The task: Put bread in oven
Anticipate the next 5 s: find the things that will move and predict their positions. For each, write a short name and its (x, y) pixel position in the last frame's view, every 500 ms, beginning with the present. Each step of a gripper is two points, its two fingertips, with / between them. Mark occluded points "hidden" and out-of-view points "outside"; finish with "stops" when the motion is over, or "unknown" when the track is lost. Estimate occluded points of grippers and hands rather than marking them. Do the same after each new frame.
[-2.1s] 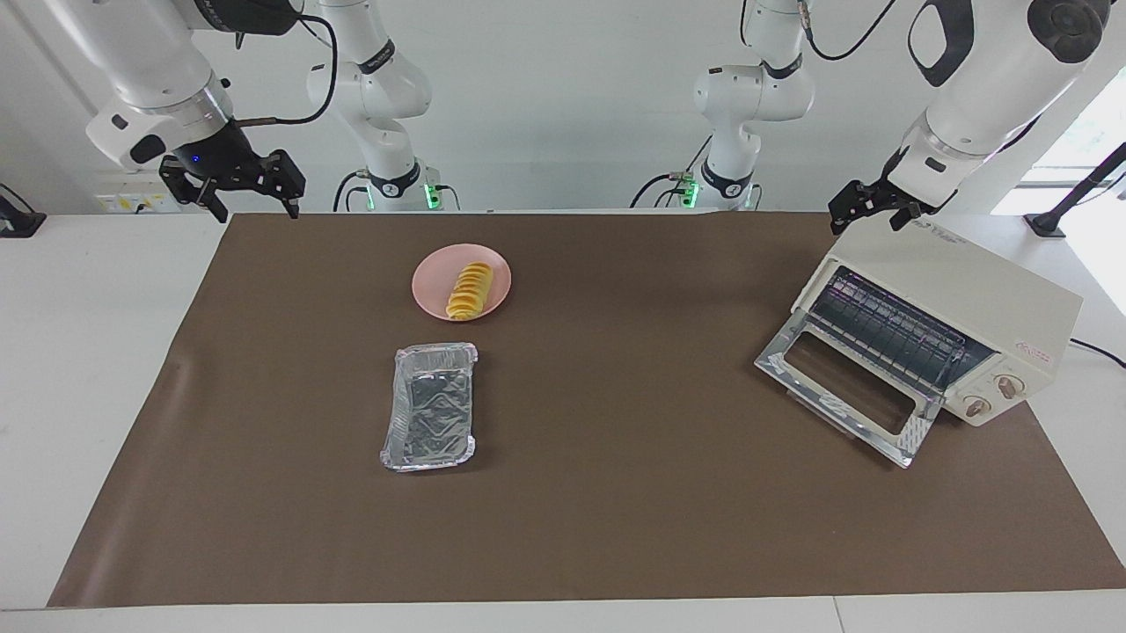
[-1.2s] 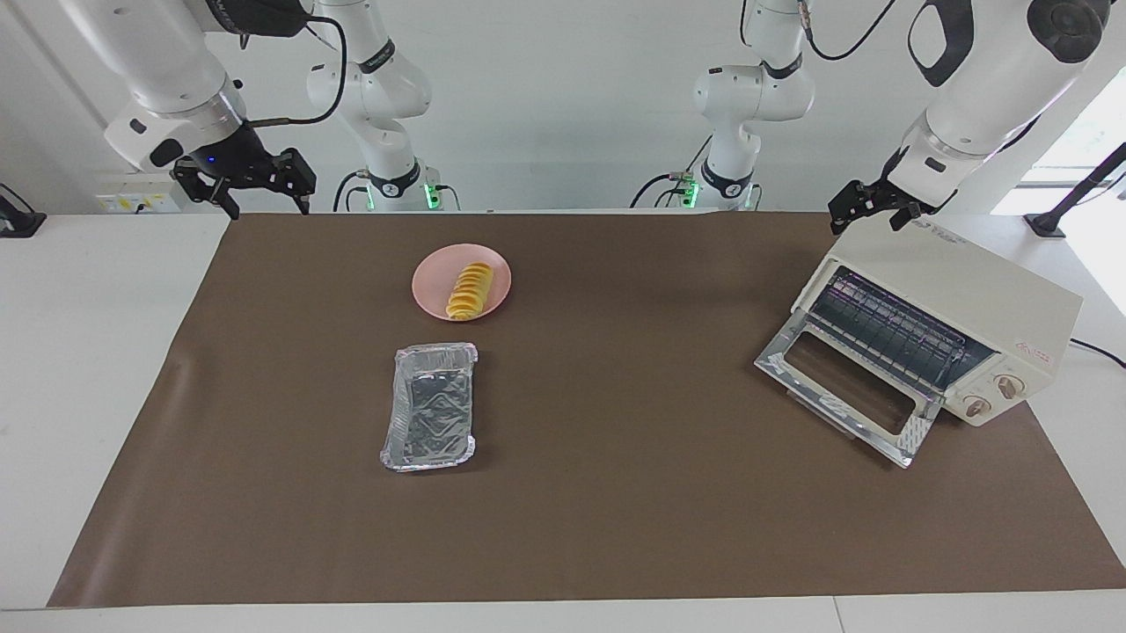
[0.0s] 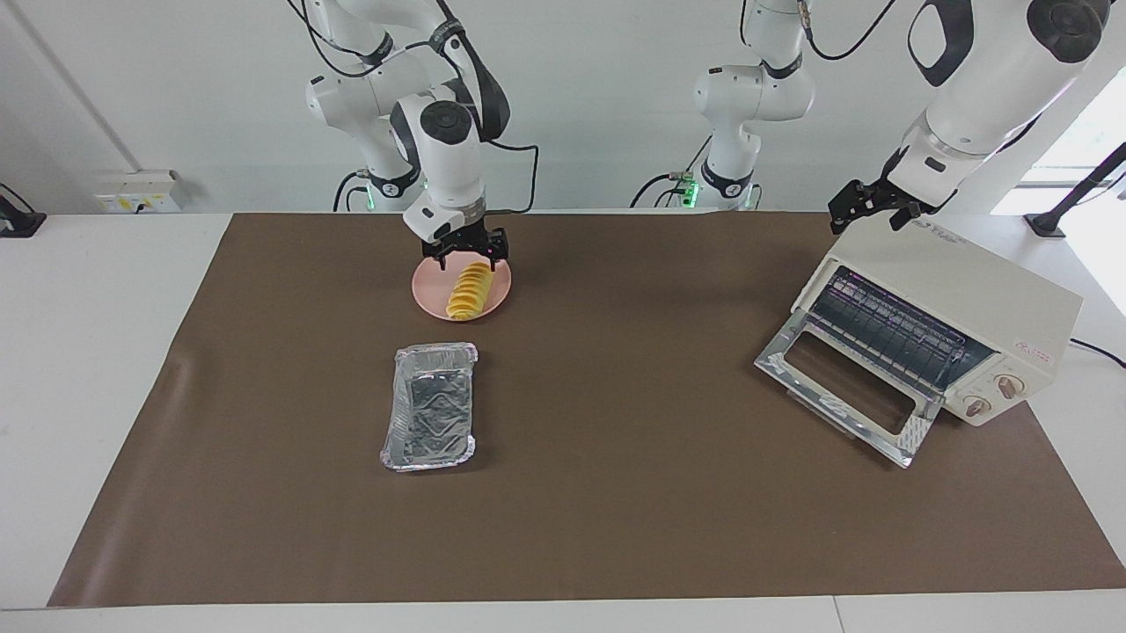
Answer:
yellow ridged bread: (470, 290) (470, 290) (469, 291) (468, 292) (467, 293) (442, 311) (403, 354) (416, 386) (429, 402) (434, 408) (432, 411)
robot's right gripper: (445, 267)/(491, 268) (443, 295)/(487, 295) (441, 299)/(485, 297) (454, 299)/(480, 298) (468, 298)/(473, 298) (437, 318)/(443, 318) (396, 357)/(403, 356) (410, 397)/(416, 396) (423, 412)/(429, 410) (418, 415)/(452, 406) (381, 408)/(434, 396)

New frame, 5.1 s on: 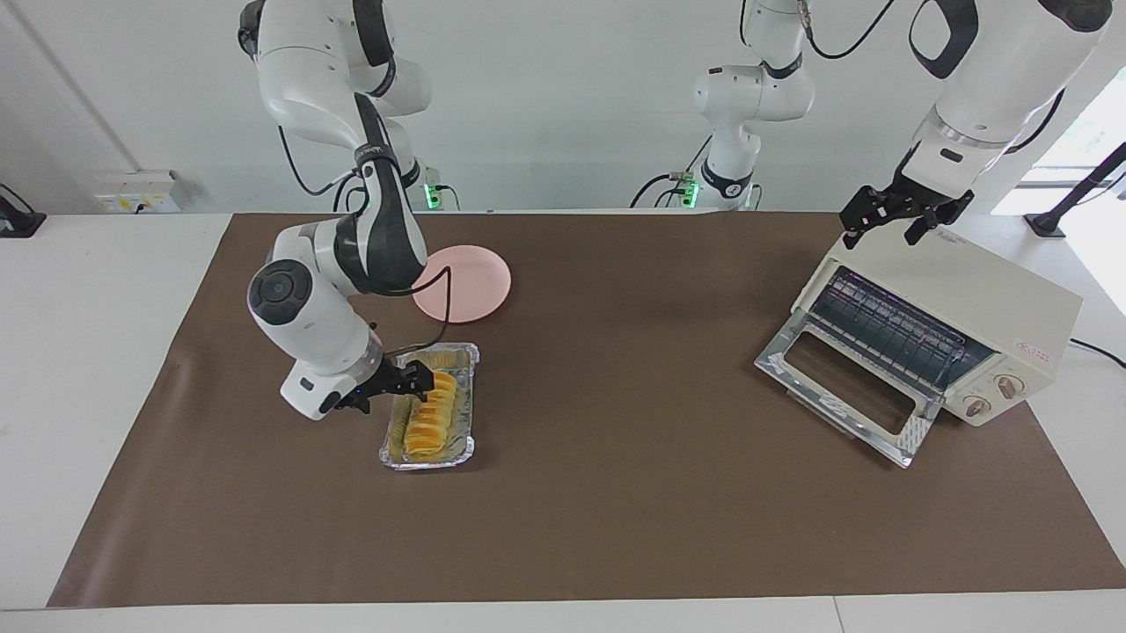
yellow ridged bread: (431, 411) (431, 411) (431, 411) (431, 411) (450, 402) (532, 380) (618, 367) (648, 368) stops
foil tray: (431, 406) (431, 406) (431, 406) (435, 405) (457, 395) (542, 371) (631, 358) (661, 360) stops
robot's left gripper: (852, 244)/(910, 239) (848, 244)/(906, 240) (848, 244)/(905, 240) (832, 244)/(888, 243) (787, 270)/(845, 271) (778, 293)/(837, 293) (778, 291)/(836, 290) (779, 291)/(837, 290) (779, 292)/(837, 290) (778, 292)/(837, 291) (769, 303)/(827, 302)
robot's right gripper: (370, 408)/(422, 397) (368, 413)/(417, 404) (383, 411)/(406, 407) (399, 408)/(399, 408) (406, 399)/(407, 399) (503, 369)/(504, 369) (588, 362)/(589, 362) (626, 353)/(627, 353) (622, 366)/(623, 366) (608, 366)/(637, 365) (537, 346)/(593, 345)

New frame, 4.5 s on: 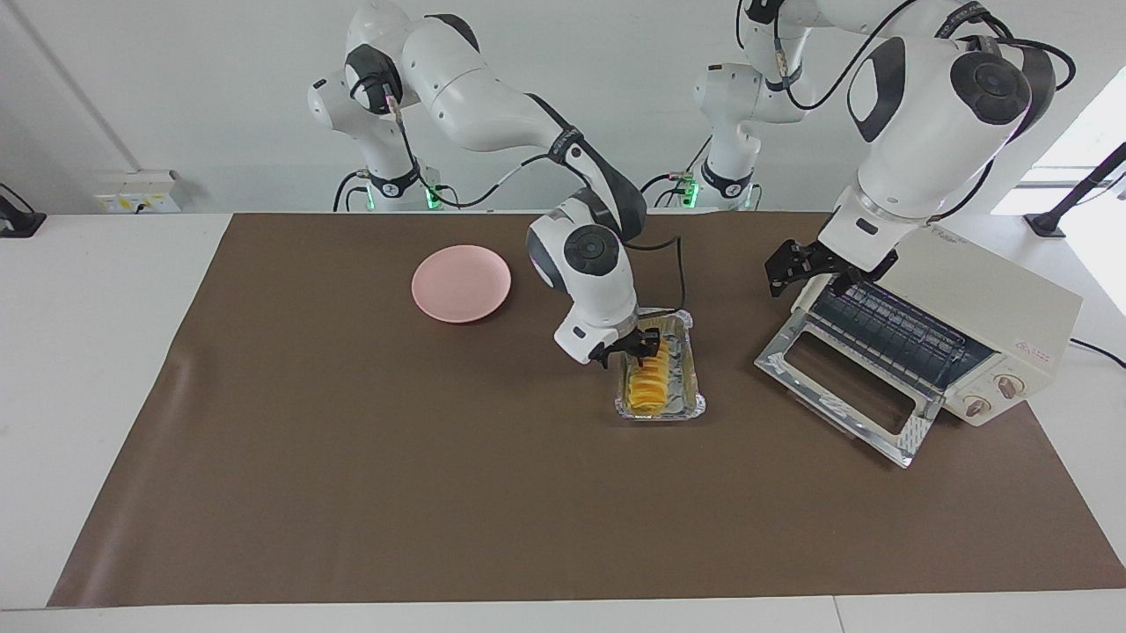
yellow ridged bread: (649, 373) (649, 373) (649, 373) (649, 373) (649, 373) (649, 373) (648, 372) (693, 375) (786, 380) (850, 364) (872, 351)
foil tray: (658, 364) (658, 364) (658, 364) (658, 364) (658, 364) (658, 364) (659, 364) (702, 367) (792, 372) (857, 357) (878, 344)
robot's left gripper: (778, 293)/(836, 291) (766, 305)/(824, 303) (674, 342)/(728, 339) (611, 365)/(660, 362) (597, 368)/(645, 363) (598, 370)/(634, 364) (620, 370)/(620, 370) (651, 368)/(652, 368) (774, 391)/(775, 390) (830, 374)/(831, 373) (856, 365)/(856, 364)
robot's right gripper: (606, 366)/(638, 364) (526, 345)/(583, 343) (309, 337)/(372, 331) (224, 268)/(291, 262) (231, 229)/(295, 225) stops

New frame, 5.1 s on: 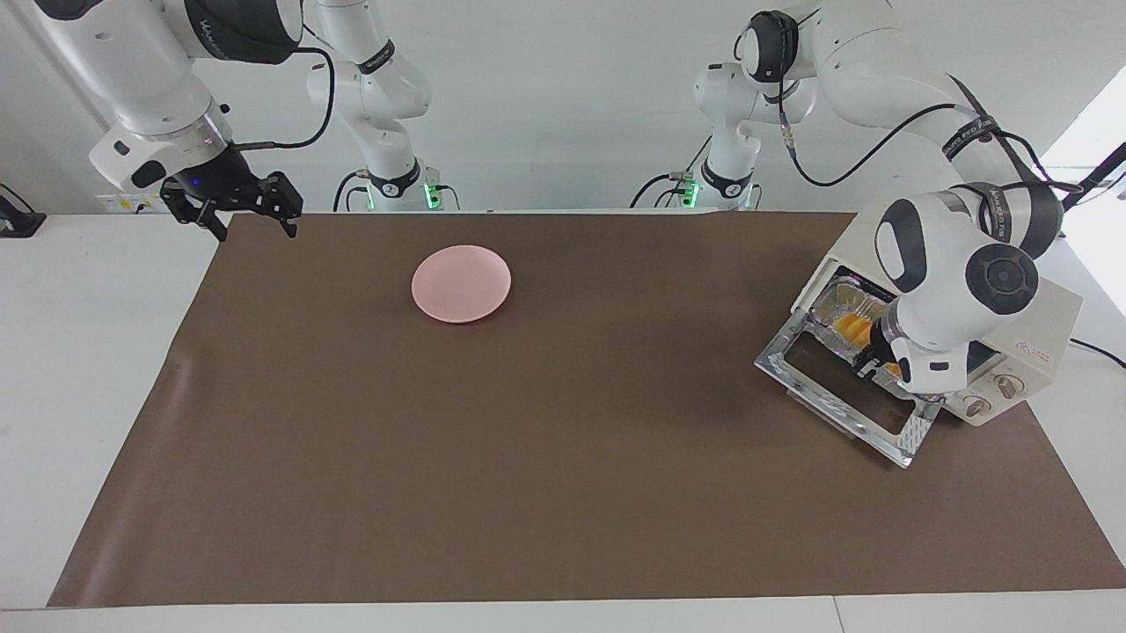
robot's left gripper: (863, 362)/(863, 361) (872, 354)/(872, 353) (870, 350)/(871, 349) (877, 346)/(877, 345) (868, 358)/(888, 335) (872, 372)/(907, 335) (891, 344)/(935, 312) (877, 272)/(933, 262) (861, 248)/(915, 245) (855, 242)/(909, 240) (857, 241)/(910, 237)

